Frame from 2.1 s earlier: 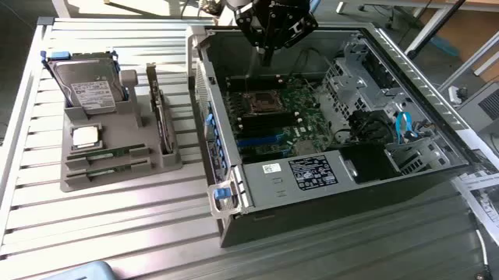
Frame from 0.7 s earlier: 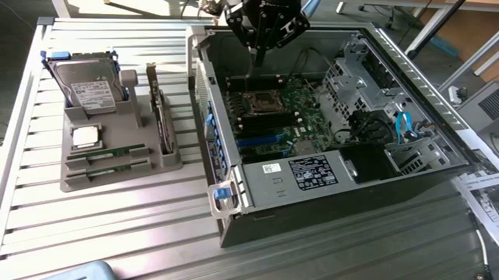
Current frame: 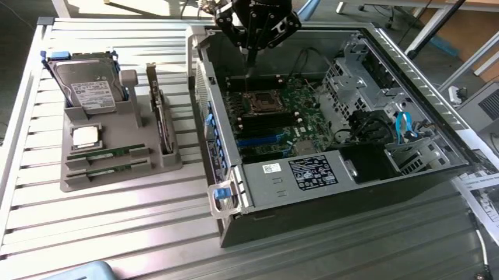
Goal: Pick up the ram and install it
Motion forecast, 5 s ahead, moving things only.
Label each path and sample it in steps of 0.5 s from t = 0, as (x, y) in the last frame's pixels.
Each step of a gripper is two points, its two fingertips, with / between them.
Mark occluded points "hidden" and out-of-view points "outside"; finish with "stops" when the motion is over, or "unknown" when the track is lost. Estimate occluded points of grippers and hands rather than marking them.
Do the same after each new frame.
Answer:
black robot gripper: (249, 66)/(252, 67) (243, 67)/(246, 67) (237, 67)/(240, 68) (230, 67)/(234, 68) (225, 68)/(229, 68) (223, 68)/(227, 68) (218, 68)/(222, 68) (214, 68)/(218, 68) (210, 68)/(214, 68) (206, 69)/(210, 69) (202, 69)/(206, 69)

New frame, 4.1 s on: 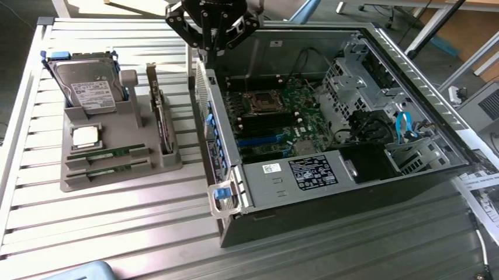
black robot gripper: (210, 68)/(214, 68) (205, 69)/(209, 69) (201, 69)/(205, 69) (197, 69)/(201, 69) (190, 69)/(195, 69) (183, 70)/(187, 70) (176, 70)/(181, 70) (171, 70)/(176, 70) (166, 70)/(170, 70) (161, 71)/(165, 71) (155, 71)/(160, 71)

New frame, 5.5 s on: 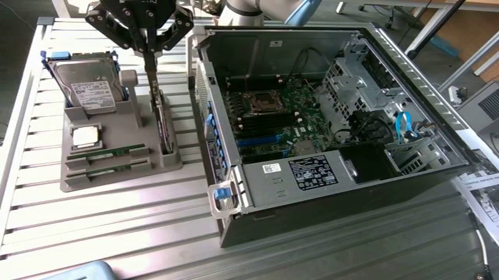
black robot gripper: (149, 72)/(154, 72) (143, 72)/(147, 72) (136, 72)/(141, 72) (131, 72)/(136, 72) (126, 73)/(131, 72) (120, 73)/(126, 72) (114, 73)/(120, 73) (108, 74)/(113, 73) (102, 74)/(107, 73) (95, 74)/(101, 74) (90, 75)/(95, 74)

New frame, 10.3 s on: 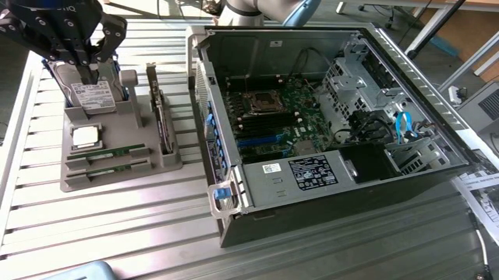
black robot gripper: (87, 85)/(94, 84) (87, 86)/(94, 85) (87, 87)/(94, 86) (87, 88)/(94, 87) (87, 89)/(93, 88) (87, 90)/(93, 89) (87, 91)/(93, 90) (86, 92)/(93, 91) (86, 94)/(93, 93) stops

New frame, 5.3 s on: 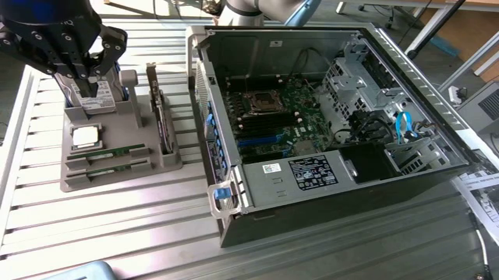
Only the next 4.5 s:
black robot gripper: (86, 97)/(93, 96) (86, 99)/(93, 98) (86, 101)/(93, 100) (85, 102)/(92, 101) (85, 104)/(92, 103) (85, 105)/(92, 104) (85, 107)/(92, 106) (84, 109)/(91, 109) stops

